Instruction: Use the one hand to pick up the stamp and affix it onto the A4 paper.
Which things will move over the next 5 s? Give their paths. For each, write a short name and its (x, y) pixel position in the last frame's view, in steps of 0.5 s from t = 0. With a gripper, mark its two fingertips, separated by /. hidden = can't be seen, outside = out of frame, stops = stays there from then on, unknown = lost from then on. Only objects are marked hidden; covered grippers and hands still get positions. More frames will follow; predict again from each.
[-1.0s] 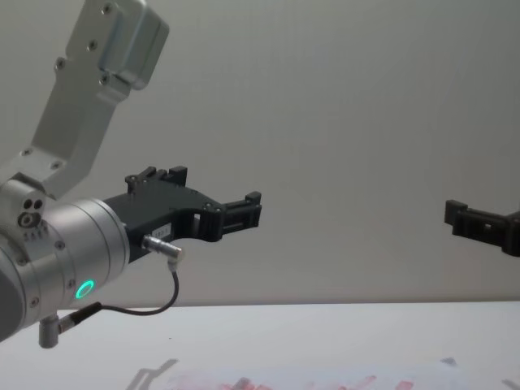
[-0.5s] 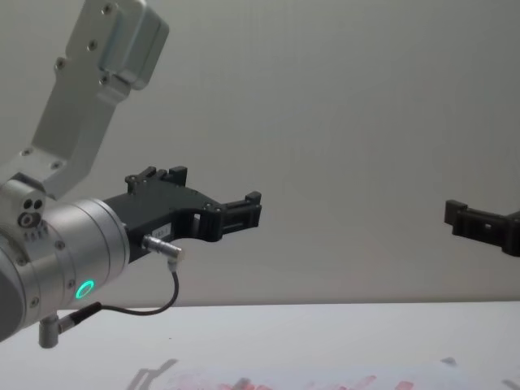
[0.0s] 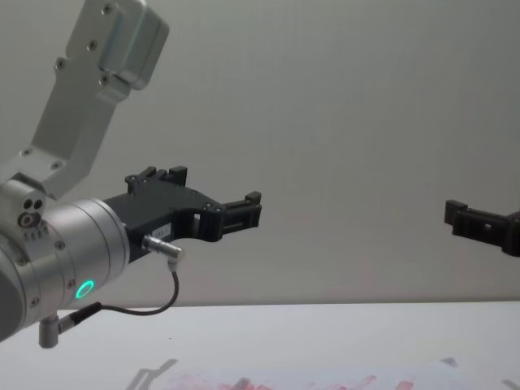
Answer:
right gripper: (449, 210)/(518, 193) (449, 210)/(518, 193) (461, 221)/(518, 205) outside outside outside outside outside outside outside (497, 313)/(516, 301)

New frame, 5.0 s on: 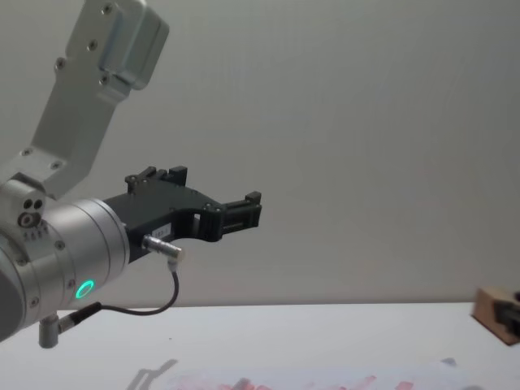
wooden stamp: (499, 315) (426, 326) (396, 380) (387, 387) (390, 379) (439, 355) (489, 332) hidden hidden hidden hidden
white paper with red marks: (317, 382) (317, 382) (316, 383) (312, 384) (305, 377) stops
right gripper: (497, 313)/(516, 301) (426, 322)/(444, 310) (398, 379)/(416, 367) (389, 388)/(406, 384) (383, 388)/(400, 374) outside outside outside outside outside outside

